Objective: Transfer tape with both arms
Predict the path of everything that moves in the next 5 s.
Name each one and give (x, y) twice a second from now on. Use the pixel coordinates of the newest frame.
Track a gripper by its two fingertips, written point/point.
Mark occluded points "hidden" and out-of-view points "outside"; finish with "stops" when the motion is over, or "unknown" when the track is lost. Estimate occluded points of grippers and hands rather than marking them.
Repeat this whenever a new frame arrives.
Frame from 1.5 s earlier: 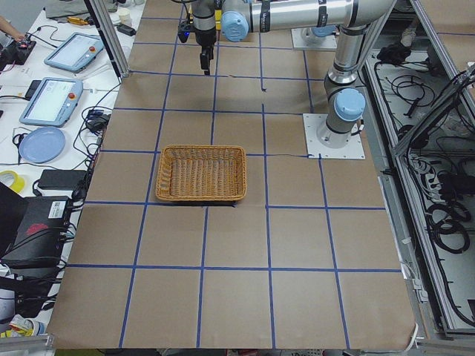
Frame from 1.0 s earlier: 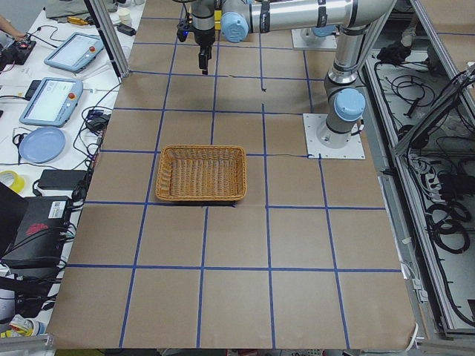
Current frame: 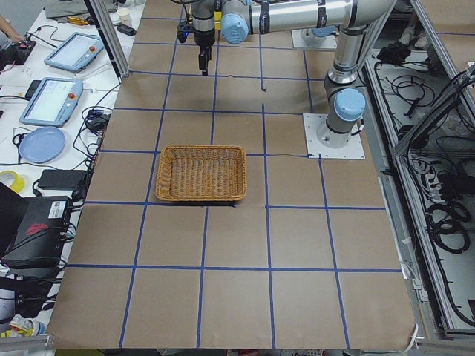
yellow tape roll: hidden hidden hidden hidden hidden hidden hidden hidden (228, 66) (235, 82) (235, 82)
right gripper: outside outside outside outside outside outside outside outside (223, 71)/(225, 67) (229, 87)/(232, 82) outside

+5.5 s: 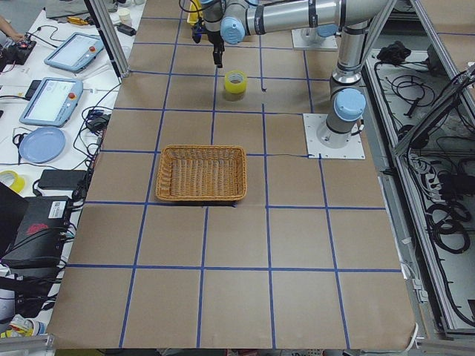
yellow tape roll: (235, 82) (236, 83) (236, 84) (236, 83) (236, 83) (235, 82) (232, 83) (228, 85) (223, 100) (219, 126) (221, 164)
left gripper: (220, 67)/(217, 64) (223, 79)/(221, 75) (227, 90)/(224, 87) (230, 94)/(228, 90) (233, 94)/(231, 90) (237, 94)/(234, 89) (233, 93)/(232, 89) (228, 93)/(227, 89) (220, 110)/(220, 106) (213, 138)/(215, 134) (212, 178)/(214, 173)

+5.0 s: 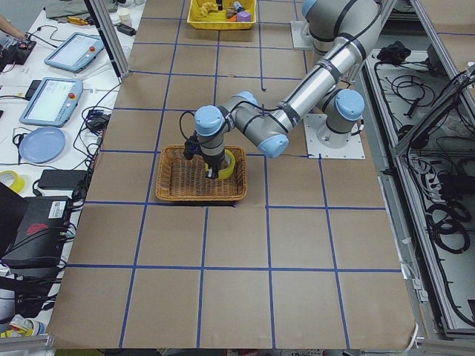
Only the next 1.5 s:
yellow tape roll: (221, 164) (213, 170) (206, 174) (206, 174)
left gripper: (212, 178)/(215, 174) (201, 173)/(204, 168) (194, 159)/(197, 155) (196, 119)/(197, 114)

